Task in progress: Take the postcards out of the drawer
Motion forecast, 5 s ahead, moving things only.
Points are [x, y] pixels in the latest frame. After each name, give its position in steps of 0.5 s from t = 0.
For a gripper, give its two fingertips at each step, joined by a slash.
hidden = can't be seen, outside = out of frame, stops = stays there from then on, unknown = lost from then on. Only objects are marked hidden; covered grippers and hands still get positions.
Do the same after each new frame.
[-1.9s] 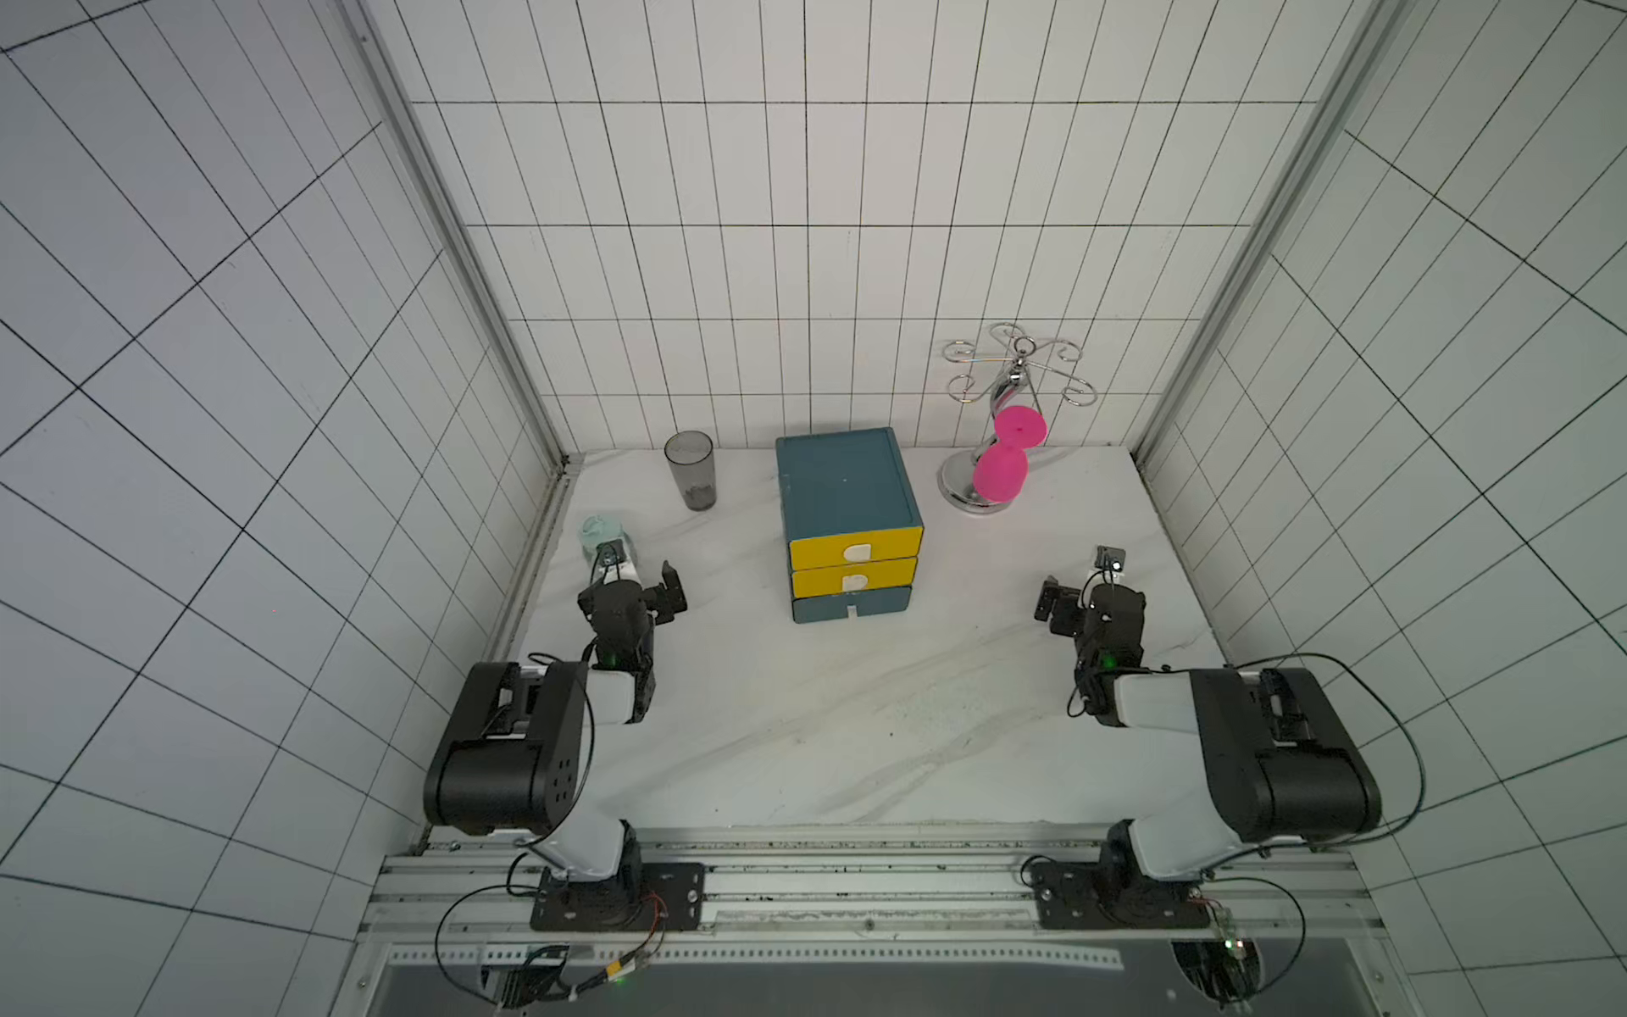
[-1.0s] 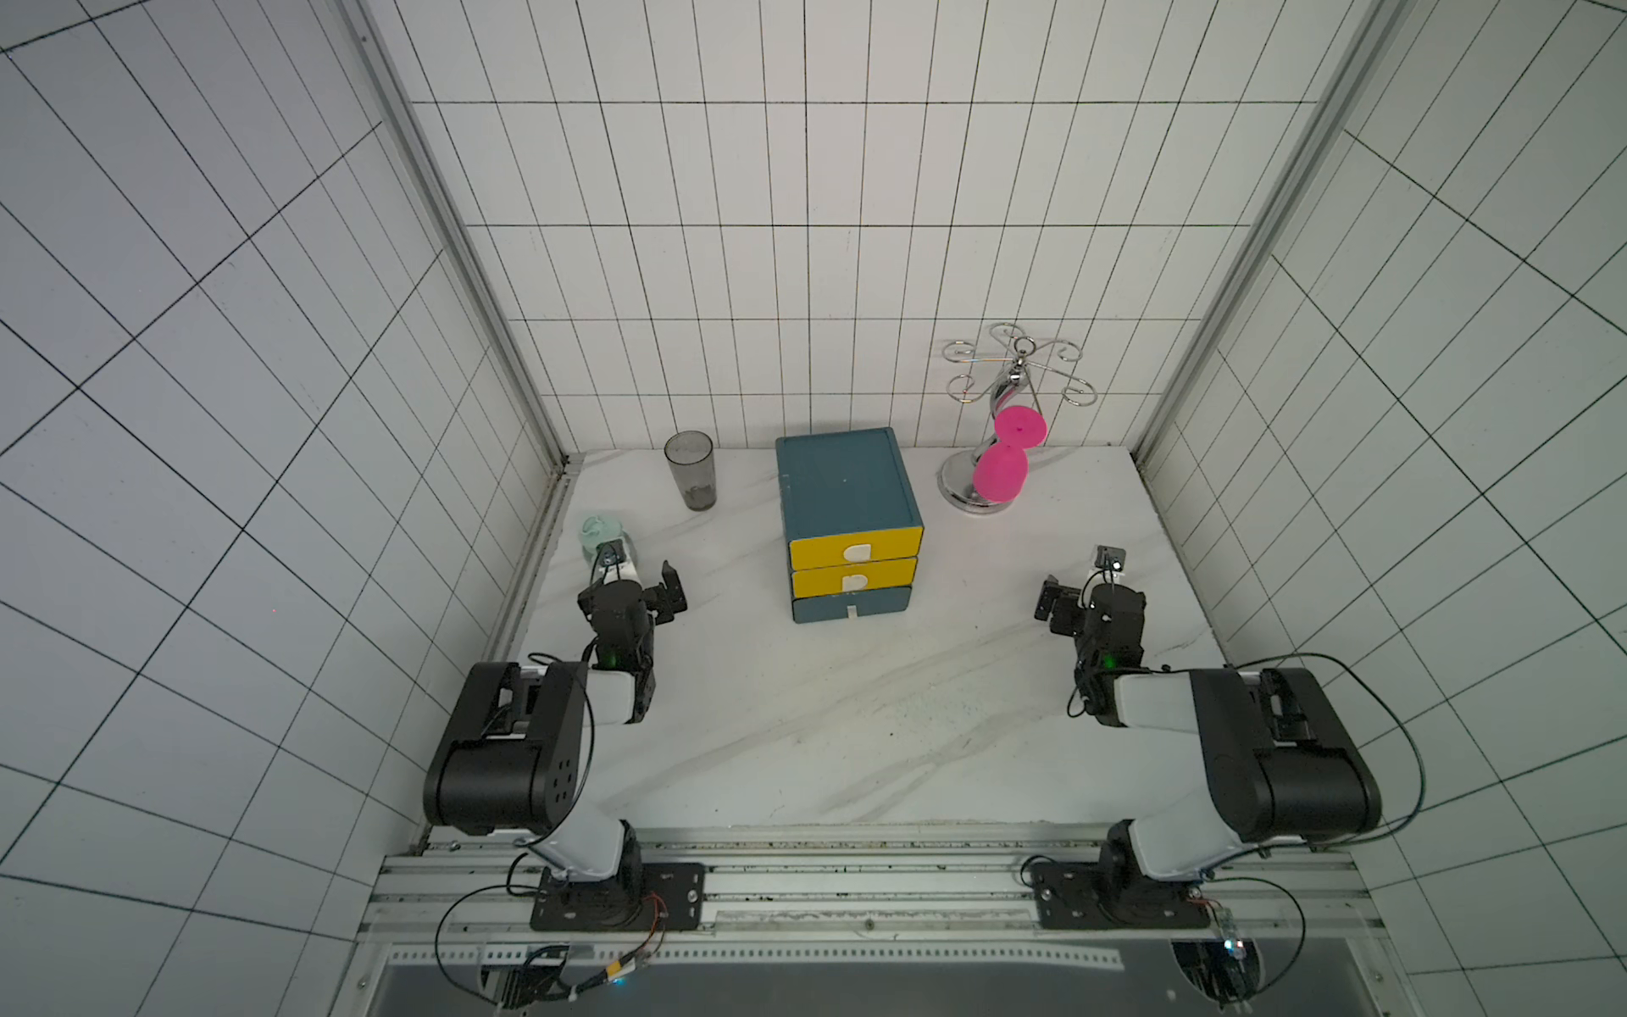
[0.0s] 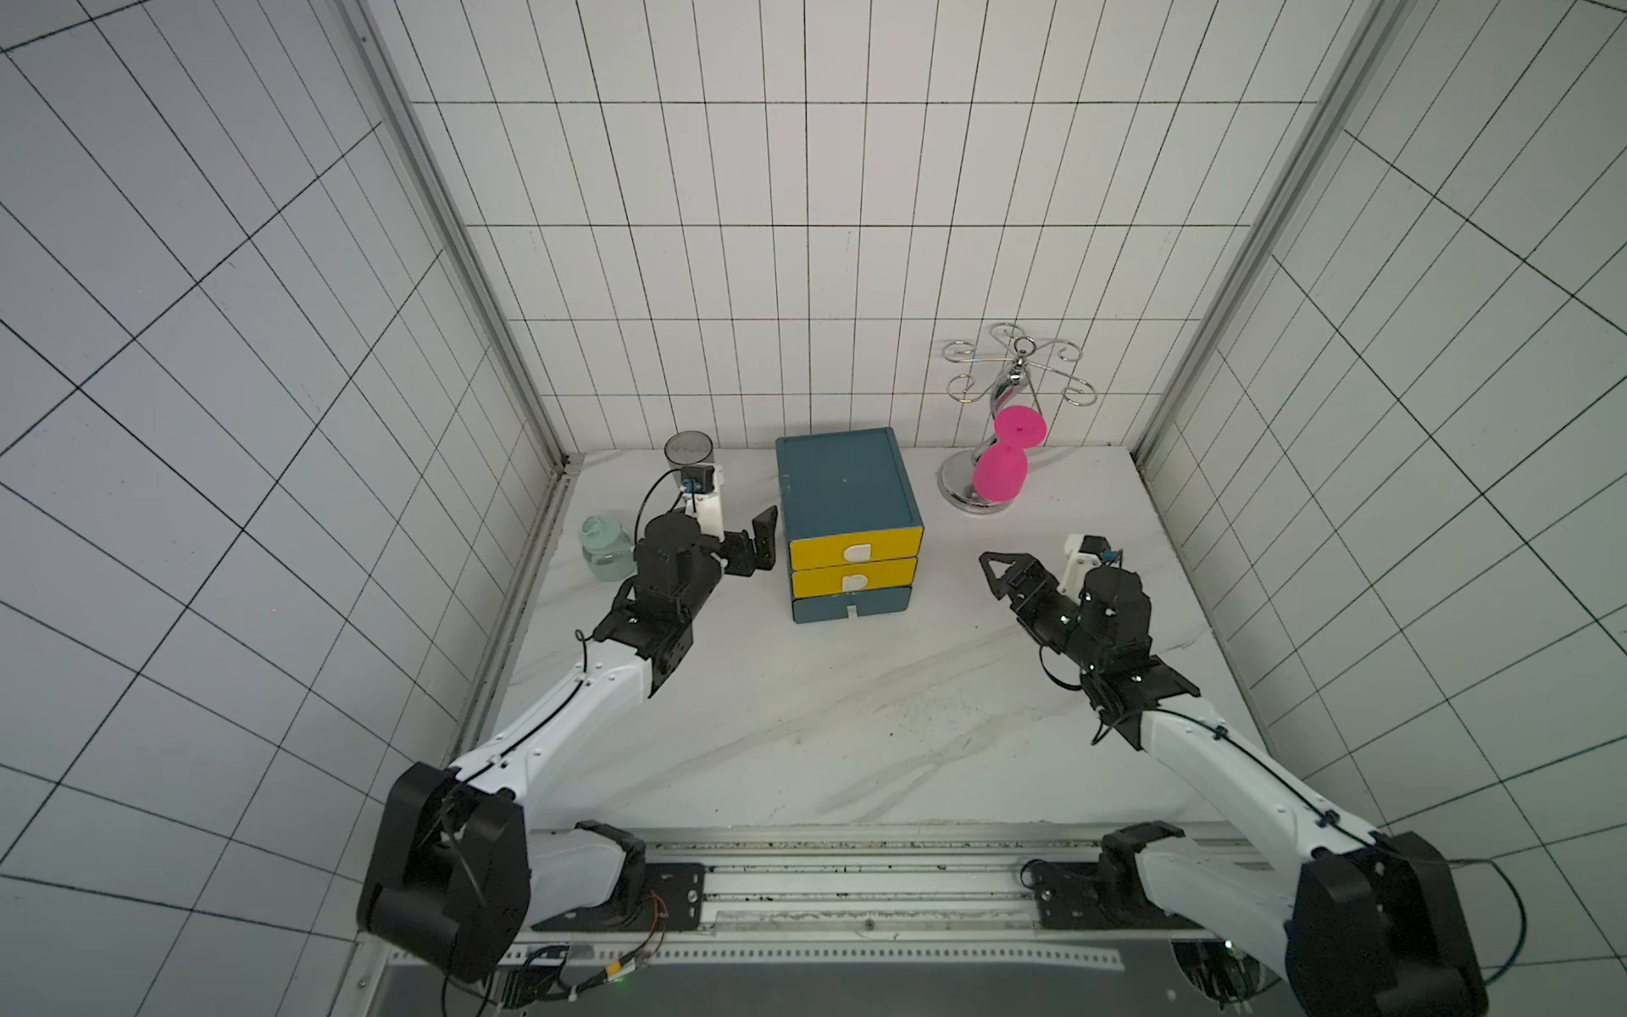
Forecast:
red postcard with white characters: hidden hidden hidden hidden hidden [841, 539] [844, 549] [848, 566] [852, 582] stops
yellow drawer with white handle: [849, 503] [849, 503] [849, 503] [849, 503] [849, 503] [852, 527] [857, 549] [860, 566] [864, 582] stops
robot's left gripper: [709, 504]/[771, 509] [734, 477]/[796, 482] [739, 477]/[799, 482] [743, 482]/[802, 485] [745, 482]/[804, 485] [748, 479]/[807, 481] [750, 477]/[808, 479] [750, 474]/[809, 477] [750, 473]/[809, 476] [747, 466]/[807, 468] [722, 440]/[787, 437]
robot's right gripper: [982, 556]/[1008, 588] [906, 563]/[914, 597] [873, 531]/[877, 561] [860, 536]/[863, 559] [859, 542]/[861, 557] [864, 568]/[866, 582] [873, 600]/[876, 612] [880, 619]/[883, 631] [883, 626]/[886, 641] [900, 635]/[911, 658] [932, 618]/[964, 636]

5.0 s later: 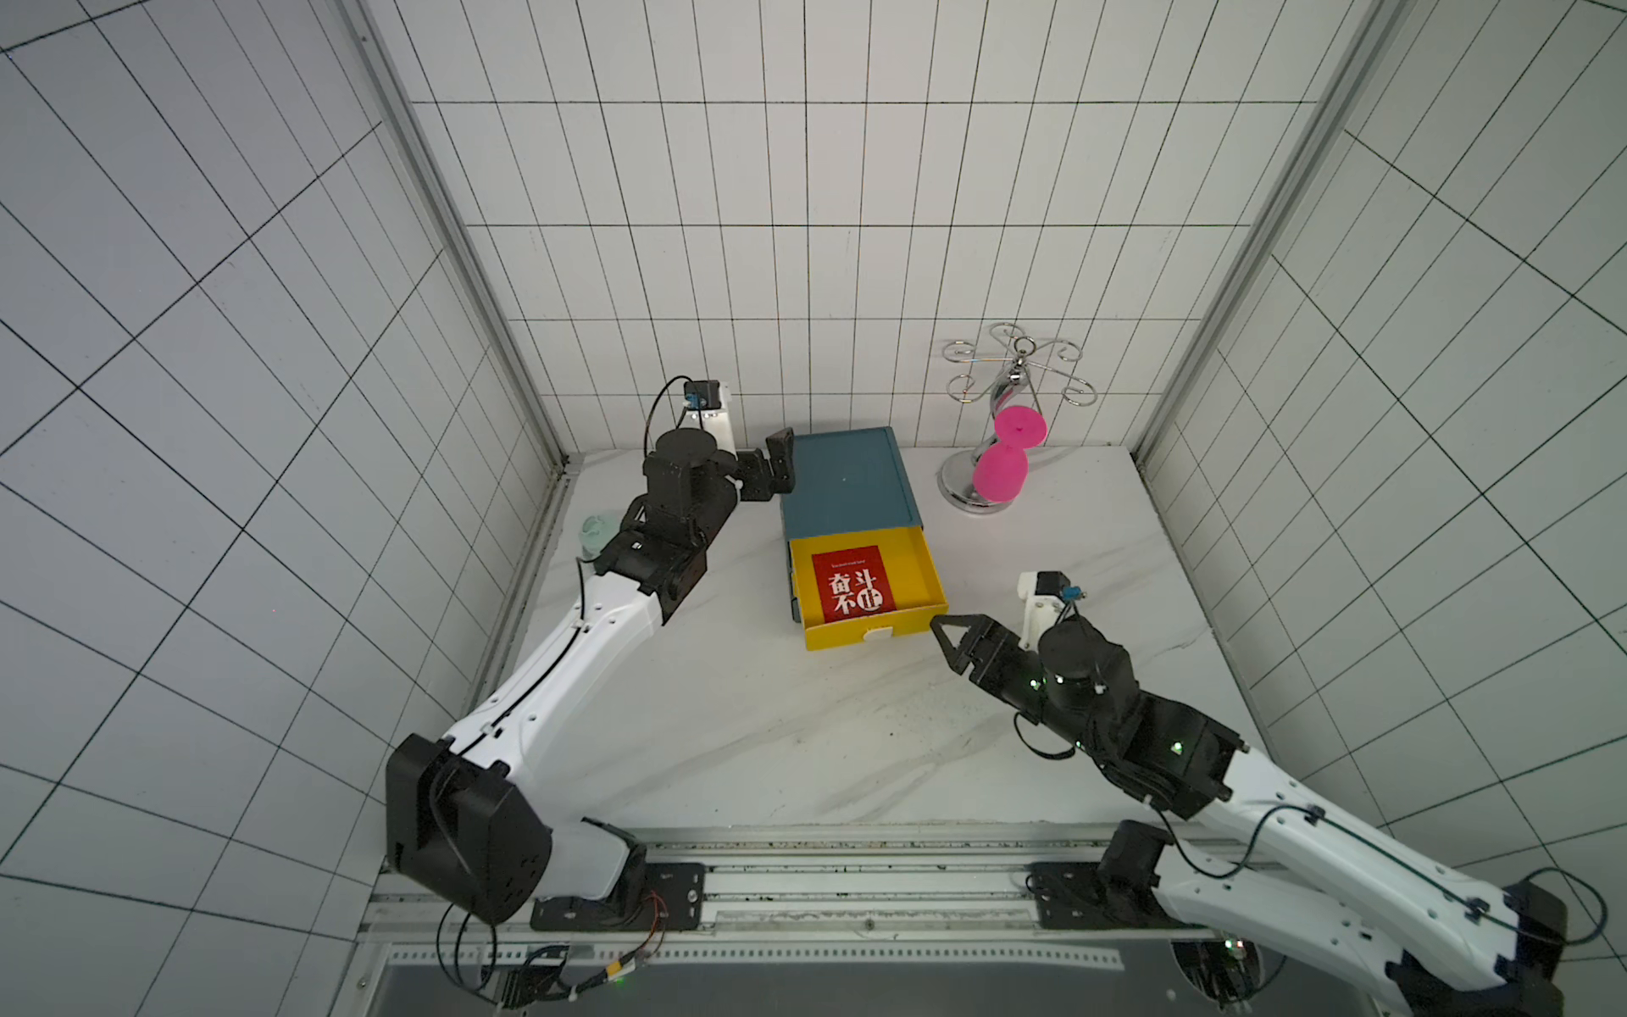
robot's left gripper: [724, 436]/[789, 434] [714, 538]/[772, 531] [712, 578]/[767, 572] [738, 588]/[791, 584] [754, 592]/[805, 590] [769, 599]/[817, 597] [776, 600]/[823, 598] stops
robot's right gripper: [932, 622]/[961, 641] [885, 570]/[942, 570] [862, 581]/[912, 577] [850, 591]/[900, 586] [854, 591]/[904, 587] [850, 582]/[898, 581] [834, 579]/[881, 580] [831, 567]/[873, 573] [827, 562]/[866, 571] [828, 557]/[863, 566] [829, 544]/[861, 555]

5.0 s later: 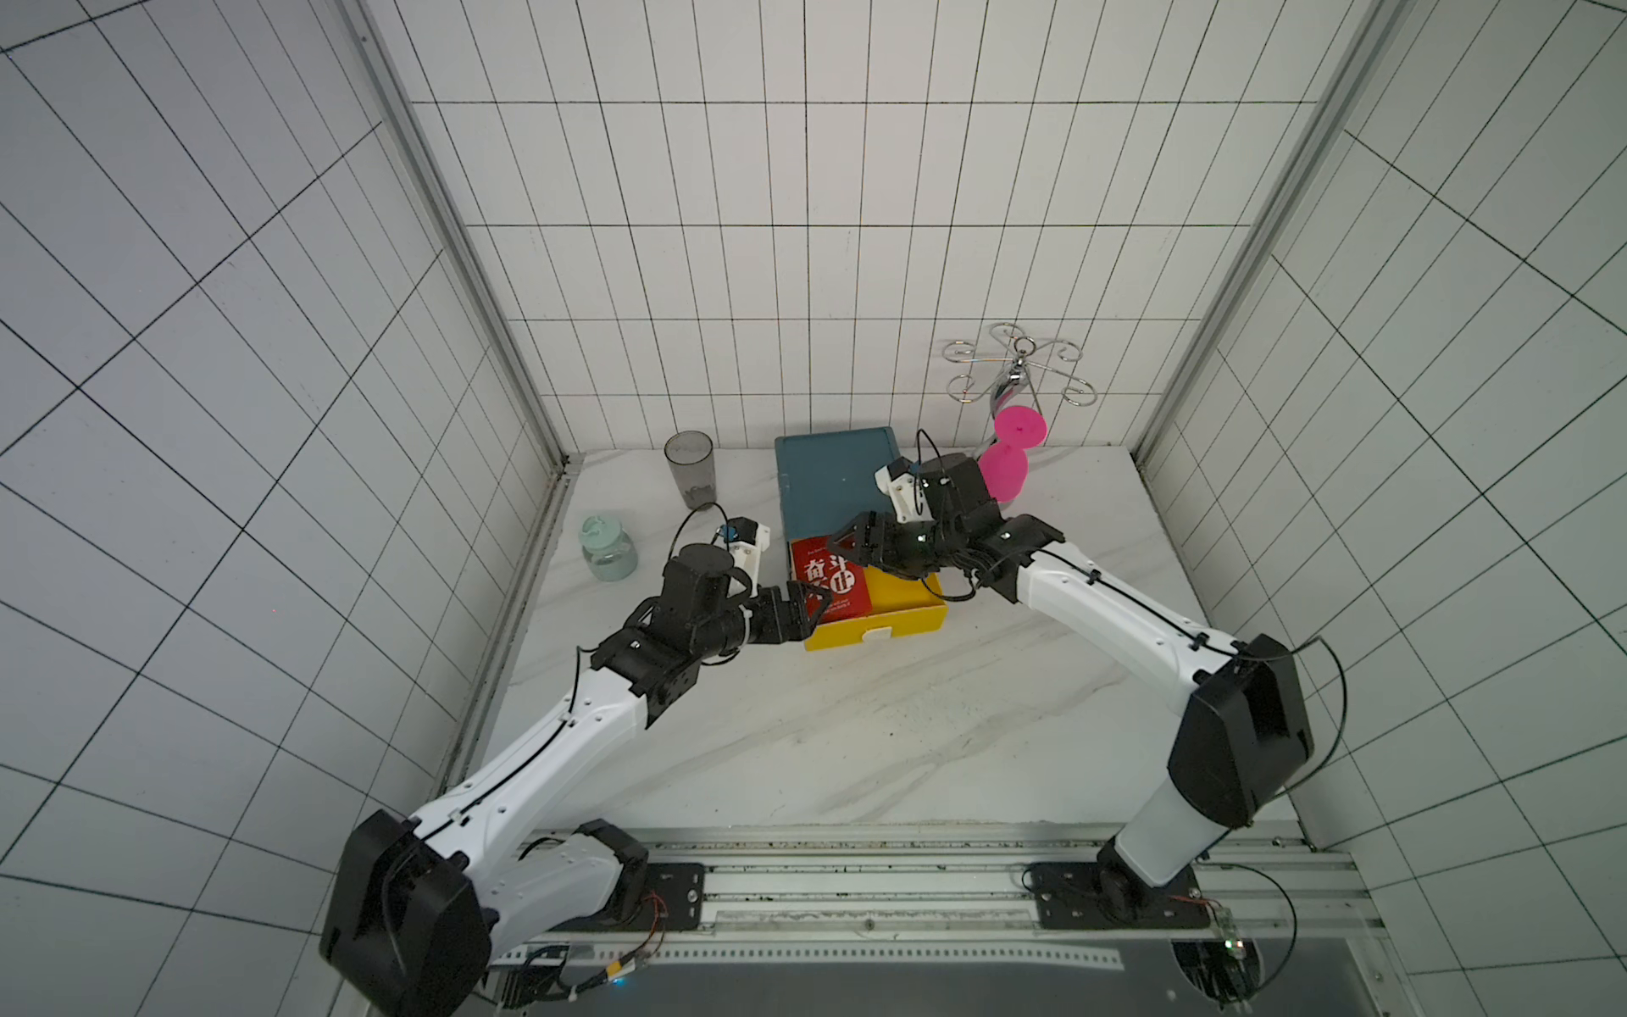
red postcard with white characters: [831, 577] [831, 577] [830, 576] [829, 575] [836, 572] [847, 570] [877, 584] [907, 579] stops
robot's left gripper: [783, 598]/[829, 595] [782, 597]/[829, 595] [782, 596]/[828, 594] [775, 595]/[823, 592] [755, 591]/[808, 588] [735, 587]/[789, 579] [721, 570]/[773, 564] [820, 559]/[841, 560] [862, 549]/[878, 552] [877, 539]/[883, 540] [884, 539]/[885, 539]
robot's right gripper: [829, 544]/[861, 555] [835, 547]/[858, 559] [842, 549]/[852, 555] [848, 553]/[849, 554] [857, 542]/[857, 543] [867, 545]/[867, 546] [889, 559]/[889, 560] [938, 554]/[939, 555] stops

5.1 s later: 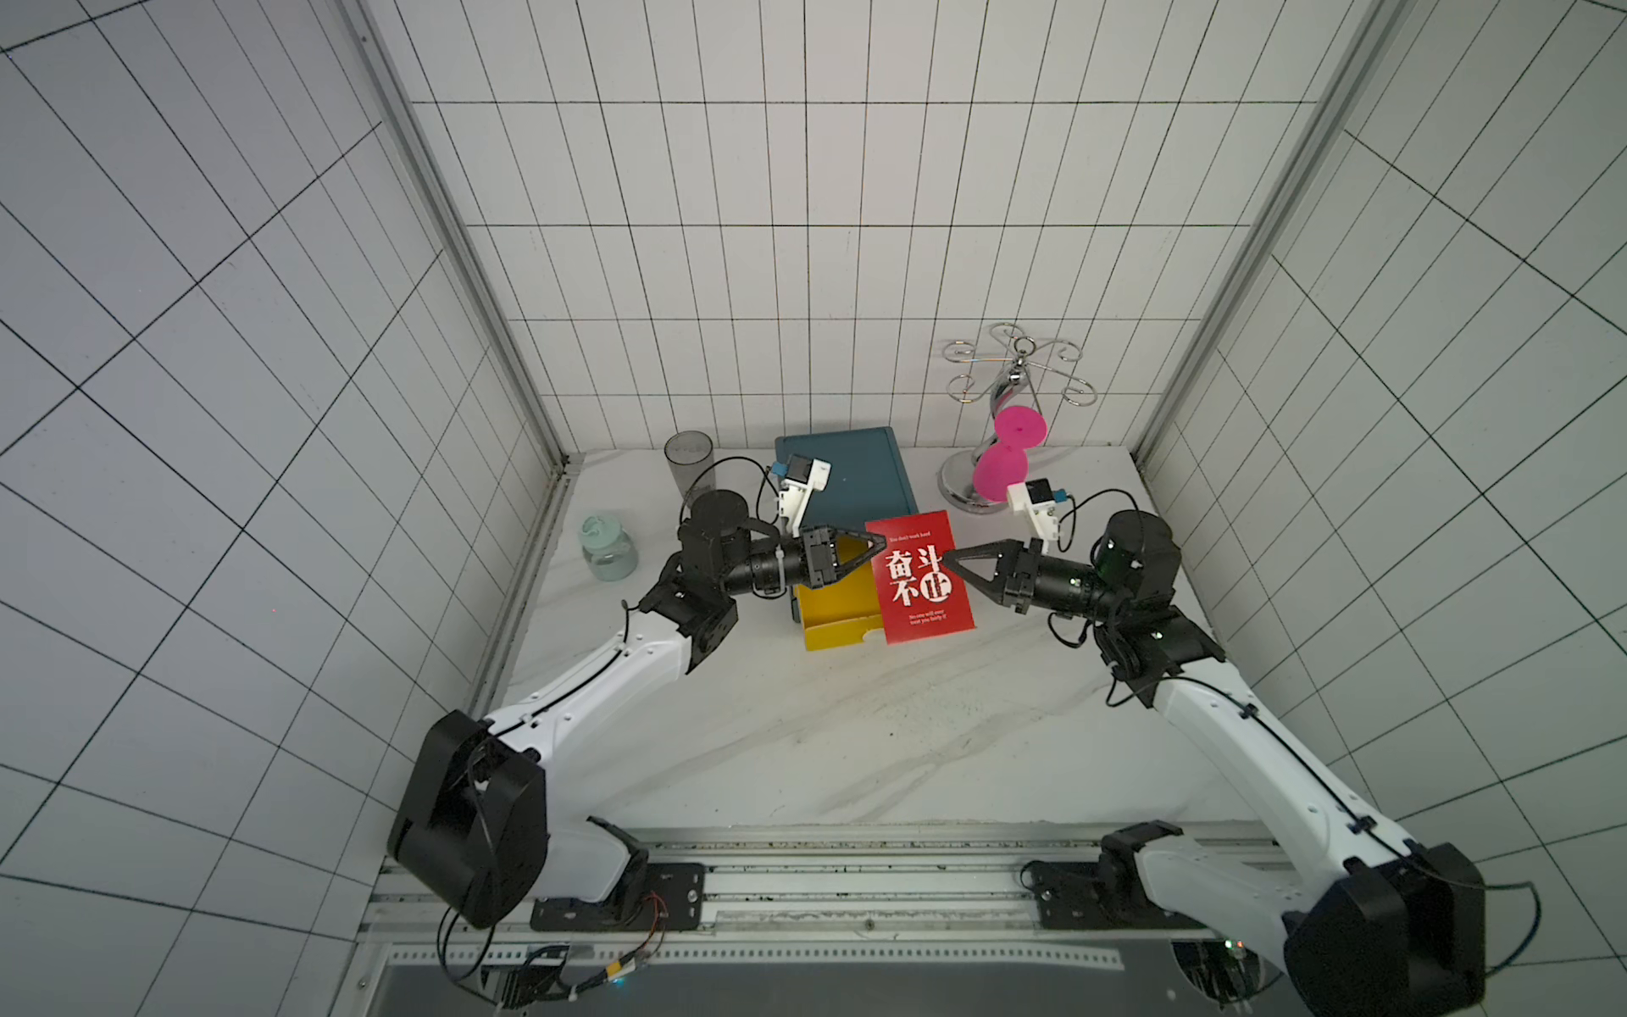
red postcard with white characters: [918, 575] [882, 600] [765, 659] [765, 723] [767, 729] [769, 731] [781, 739] stops
robot's left gripper: [884, 541]/[884, 541] [847, 563]/[847, 563] [733, 620]/[734, 620] [746, 687]/[746, 687] [755, 692]/[755, 692] [757, 693]/[757, 693] [750, 703]/[758, 700] [742, 702]/[755, 698] [781, 715]/[794, 711] [787, 737]/[800, 732] [785, 736]/[797, 730]
robot's right gripper: [944, 557]/[944, 558] [950, 562]/[957, 576] [978, 550]/[984, 566] [992, 546]/[997, 562] [995, 550]/[999, 566] [994, 555]/[999, 572] [994, 557]/[999, 574] [994, 560]/[1000, 577] stops

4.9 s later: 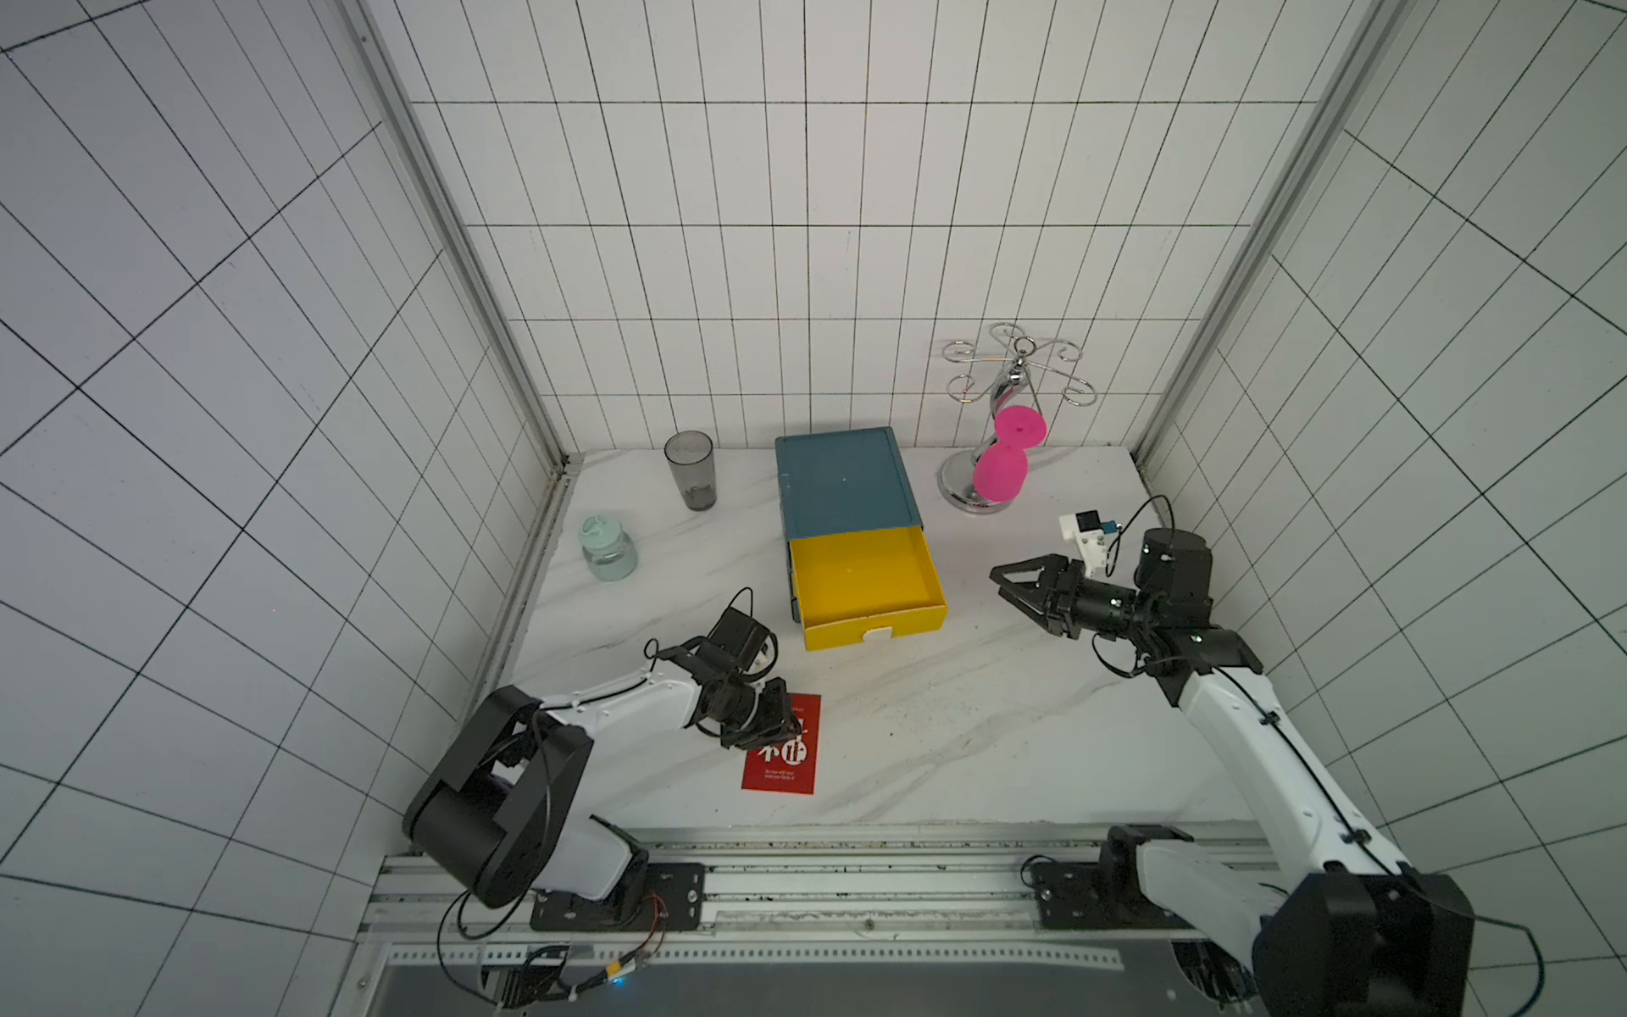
robot's left gripper: [786, 736]/[799, 731] [783, 717]/[795, 712] [808, 718]/[820, 712] [825, 714]/[837, 707] [822, 714]/[834, 708] [821, 712]/[833, 706] [823, 694]/[838, 686] [806, 683]/[823, 675] [800, 666]/[822, 658] [794, 655]/[819, 647] [795, 634]/[826, 626]
robot's right gripper: [992, 572]/[1000, 589] [992, 573]/[1001, 590] [993, 575]/[1002, 592] [994, 576]/[1003, 593] [994, 577]/[1004, 594] [994, 577]/[1004, 594] [999, 567]/[1010, 584] [1002, 531]/[1016, 548] [955, 527]/[974, 542] stops

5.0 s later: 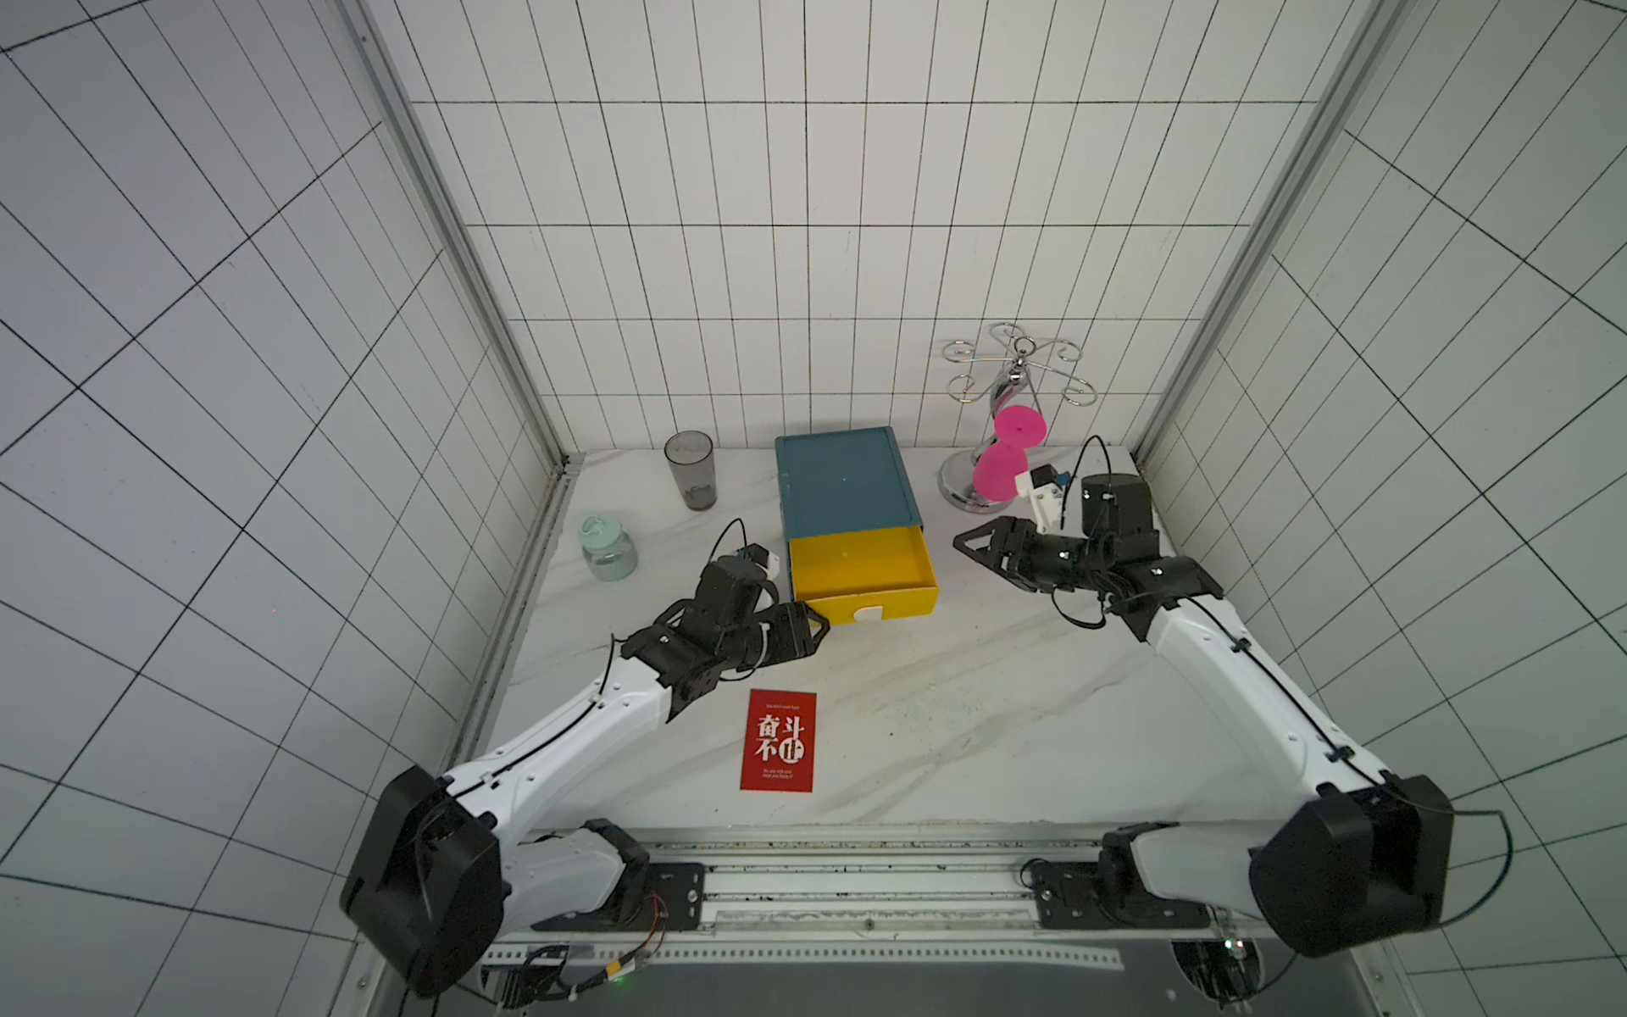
yellow drawer with white handle: [859, 559] [854, 536] [850, 516] [849, 508] stops
robot's left gripper: [794, 633]/[826, 625] [784, 609]/[821, 601] [781, 585]/[819, 578] [781, 570]/[820, 563] [776, 566]/[818, 559] [762, 530]/[811, 531] [805, 488]/[852, 502] [831, 478]/[875, 497] stops
robot's right gripper: [955, 541]/[975, 555] [968, 580]/[989, 593] [972, 627]/[990, 647] [969, 627]/[986, 650] [941, 618]/[956, 643] [905, 610]/[918, 634] [875, 569]/[883, 592] [858, 565]/[866, 588] stops

